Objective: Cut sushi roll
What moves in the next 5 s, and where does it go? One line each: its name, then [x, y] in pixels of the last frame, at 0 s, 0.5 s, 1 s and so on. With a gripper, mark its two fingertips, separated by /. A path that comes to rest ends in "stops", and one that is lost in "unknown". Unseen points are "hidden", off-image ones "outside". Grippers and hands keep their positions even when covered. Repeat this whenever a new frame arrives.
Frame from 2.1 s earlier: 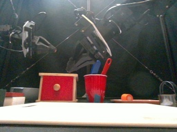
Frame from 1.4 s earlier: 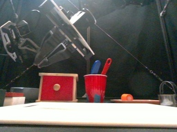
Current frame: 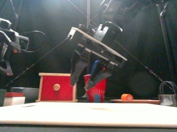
green toy sushi roll: [0, 98] [0, 98] [0, 98] [0, 98] [0, 98] [1, 97] [3, 95] [11, 91] [34, 86] [66, 90] [87, 95]
robot's left gripper: [11, 68]/[15, 48] outside/[9, 53] outside/[9, 58] outside/[11, 67] outside/[2, 69] outside/[6, 77] outside/[6, 83] [4, 80]/[18, 63] [37, 78]/[50, 62] [63, 83]/[77, 68] [73, 87]/[87, 73]
robot's right gripper: [67, 75]/[86, 82] [88, 80]/[105, 85] [96, 85]/[111, 88] [100, 87]/[115, 90] [100, 87]/[115, 90] [100, 87]/[115, 90] [100, 88]/[115, 90] [101, 85]/[115, 87] [113, 80]/[127, 82] [126, 83]/[137, 84] [130, 85]/[141, 85]

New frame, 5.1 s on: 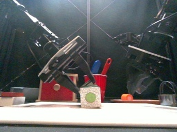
red plastic knife: [100, 81] [100, 81] [100, 81] [100, 81] [100, 81] [100, 81] [100, 81] [100, 80] [100, 78] [100, 66] [100, 54]
blue plastic knife: [93, 80] [93, 80] [93, 80] [93, 80] [93, 80] [93, 80] [93, 80] [92, 79] [90, 77] [84, 75] [80, 73]
robot's left gripper: [73, 88]/[87, 74] [74, 89]/[88, 76] [77, 89]/[92, 73] [77, 75]/[89, 59] [72, 60]/[77, 46] [65, 55]/[66, 41] [63, 58]/[64, 44] [62, 59]/[64, 45] [61, 60]/[63, 47] stops
robot's right gripper: [131, 86]/[141, 85] [130, 85]/[141, 85] [130, 85]/[141, 85] [123, 63]/[133, 68] [113, 39]/[120, 46] [104, 42]/[108, 46] [106, 60]/[105, 57] [106, 66]/[106, 63] [105, 64]/[105, 64] [104, 50]/[104, 50] [105, 41]/[105, 41]

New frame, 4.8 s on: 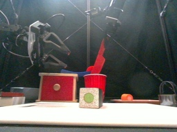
red plastic knife: [100, 57] [100, 49] [98, 38] [100, 39] [106, 45] [108, 42] [107, 42] [106, 43] [106, 44] [106, 47] [104, 57]
robot's left gripper: [61, 61]/[63, 47] [61, 60]/[63, 47] [59, 53]/[60, 38] [56, 49]/[52, 33] [56, 48]/[51, 33] [59, 49]/[56, 36] [63, 54]/[60, 44] [72, 53]/[69, 45] [77, 53]/[74, 46] [76, 52]/[74, 49] [73, 60]/[72, 58]
robot's right gripper: [104, 44]/[105, 44] [105, 37]/[106, 37] [108, 23]/[108, 23] [118, 22]/[118, 23] [130, 31]/[130, 32] [133, 32]/[133, 33] [133, 32]/[133, 33] [132, 32]/[132, 33] [132, 34]/[132, 35] [132, 35]/[132, 36] [129, 48]/[129, 49]

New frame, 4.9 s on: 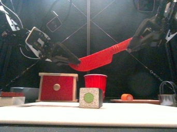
red plastic knife: [104, 54] [104, 68] [104, 77] [105, 78] [105, 79] [105, 79] [105, 79] [104, 79] [104, 83] [105, 89] [103, 86]
robot's left gripper: [74, 57]/[72, 55] [72, 67]/[70, 65] [72, 71]/[70, 70] [71, 70]/[69, 69] [71, 70]/[69, 68] [69, 70]/[67, 68] [68, 73]/[66, 71] [66, 72]/[63, 70] [66, 78]/[63, 76] [66, 86]/[63, 85] [68, 81]/[66, 79]
robot's right gripper: [130, 46]/[130, 47] [130, 65]/[130, 65] [130, 75]/[131, 75] [131, 78]/[132, 78] [132, 78]/[132, 79] [132, 80]/[132, 81] [132, 80]/[133, 81] [131, 77]/[131, 78] [132, 79]/[132, 79] [136, 96]/[136, 96] [135, 89]/[135, 90]

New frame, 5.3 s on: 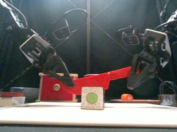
red plastic knife: [101, 80] [101, 80] [104, 81] [105, 79] [106, 78] [106, 78] [106, 79] [106, 82] [106, 85] [106, 77] [105, 74]
robot's left gripper: [67, 75]/[63, 73] [67, 75]/[64, 74] [68, 74]/[65, 73] [69, 71]/[66, 70] [68, 61]/[65, 58] [65, 67]/[62, 65] [64, 71]/[60, 68] [63, 88]/[59, 86] [66, 81]/[64, 79] [64, 67]/[60, 64] [62, 62]/[57, 58]
robot's right gripper: [129, 77]/[132, 83] [127, 72]/[129, 81] [125, 67]/[126, 76] [126, 70]/[126, 70] [125, 61]/[125, 62] [130, 71]/[130, 72] [132, 79]/[132, 80] [135, 93]/[135, 93] [132, 83]/[132, 84] [132, 68]/[132, 69] [133, 66]/[133, 67]

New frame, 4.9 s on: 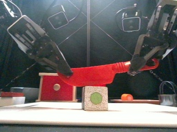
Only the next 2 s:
green toy sushi roll: [95, 98] [95, 98] [97, 99] [100, 99] [102, 99]
red plastic knife: [105, 73] [106, 75] [108, 76] [105, 81] [106, 90]
robot's left gripper: [63, 64]/[59, 61] [59, 63]/[53, 59] [58, 70]/[52, 66] [58, 76]/[53, 73] [57, 82]/[51, 79]
robot's right gripper: [132, 66]/[132, 67] [134, 73]/[134, 74] [135, 75]/[135, 76] [132, 73]/[132, 73] [136, 88]/[136, 89]

